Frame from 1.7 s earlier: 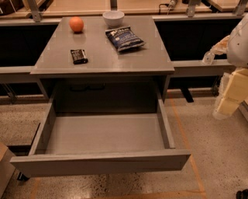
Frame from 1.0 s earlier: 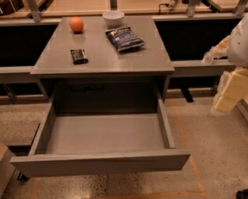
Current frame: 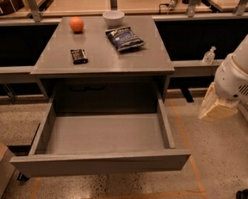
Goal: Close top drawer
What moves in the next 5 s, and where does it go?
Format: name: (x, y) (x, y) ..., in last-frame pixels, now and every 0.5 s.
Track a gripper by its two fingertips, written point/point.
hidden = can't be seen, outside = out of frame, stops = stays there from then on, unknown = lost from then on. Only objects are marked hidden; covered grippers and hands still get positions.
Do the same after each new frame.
gray top drawer: (105, 127) (105, 127) (105, 127) (105, 127) (105, 127) (105, 124) (105, 121) (105, 118) (105, 113) (105, 110) (105, 110)
robot gripper: (198, 115)/(200, 118) (197, 126)/(198, 128) (192, 134)/(194, 136) (185, 142)/(187, 144) (178, 154)/(179, 157) (175, 157)/(177, 159) (173, 159)/(174, 162) (169, 149)/(170, 152) (166, 133)/(167, 135) (164, 121)/(165, 123) (158, 116)/(160, 118)

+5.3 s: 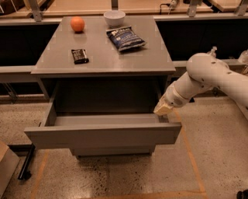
gray top drawer: (105, 110) (105, 110) (105, 110) (105, 110) (105, 110) (105, 110) (105, 110) (105, 110) (105, 110) (105, 104) (105, 102)
robot gripper: (154, 111)/(155, 113) (149, 99)/(150, 101) (150, 96)/(151, 98) (157, 99)/(159, 101) (165, 105)/(166, 107) (173, 117)/(174, 119) (177, 127)/(179, 129) (174, 131)/(175, 134) (169, 141)/(171, 144) (165, 135)/(167, 137) (163, 123)/(165, 126)

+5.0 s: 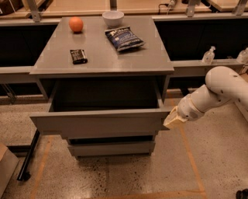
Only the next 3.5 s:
gray top drawer: (105, 102) (105, 99) (105, 96) (105, 95) (105, 95) (105, 94) (105, 91) (105, 91)
robot gripper: (163, 123)/(165, 126) (158, 119)/(160, 121) (157, 118)/(158, 120) (156, 118)/(158, 120) (155, 115)/(156, 118) (153, 112)/(154, 115) (152, 107)/(153, 110) (151, 107)/(152, 110)

